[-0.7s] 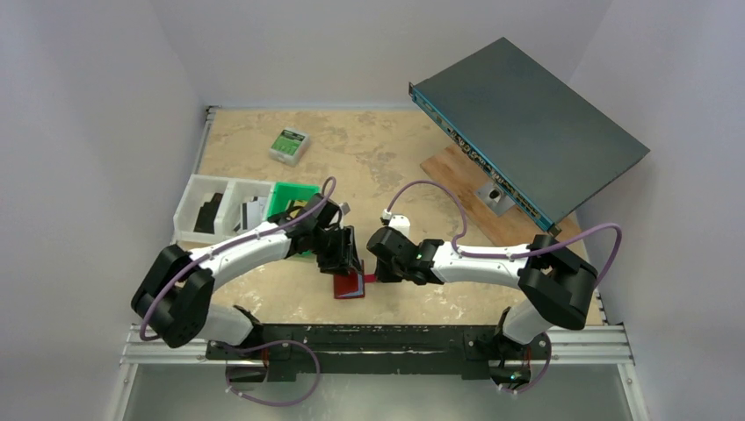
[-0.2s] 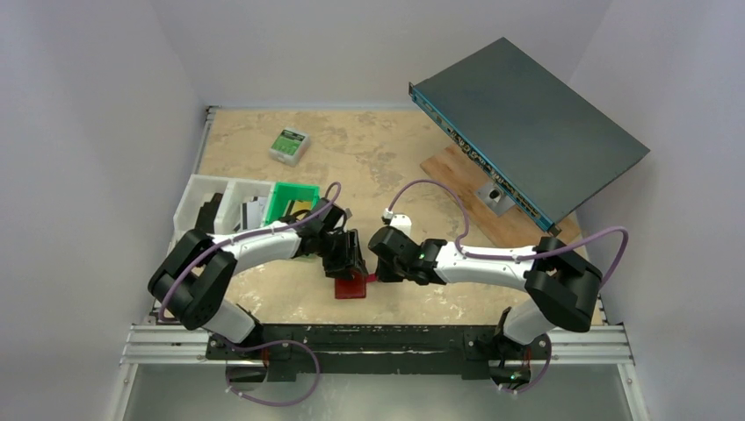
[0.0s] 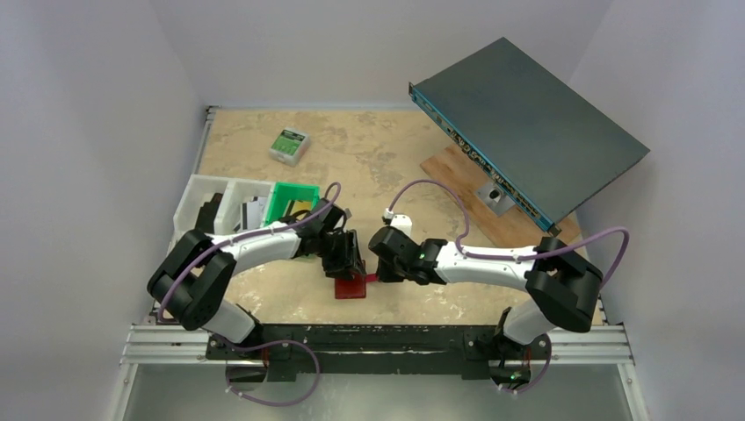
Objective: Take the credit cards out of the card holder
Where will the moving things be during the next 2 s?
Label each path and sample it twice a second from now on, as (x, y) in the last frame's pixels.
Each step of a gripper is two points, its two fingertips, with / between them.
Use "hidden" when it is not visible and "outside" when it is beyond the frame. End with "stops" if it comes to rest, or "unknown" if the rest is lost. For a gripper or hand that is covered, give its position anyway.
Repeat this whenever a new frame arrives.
robot's left gripper: (353, 278)/(364, 274) (350, 277)/(350, 277) (355, 279)/(355, 279) (347, 280)/(347, 280) (326, 261)/(343, 258)
robot's right gripper: (379, 273)/(379, 273) (382, 271)/(382, 271) (362, 269)/(362, 269) (351, 270)/(351, 270) (347, 269)/(352, 269)

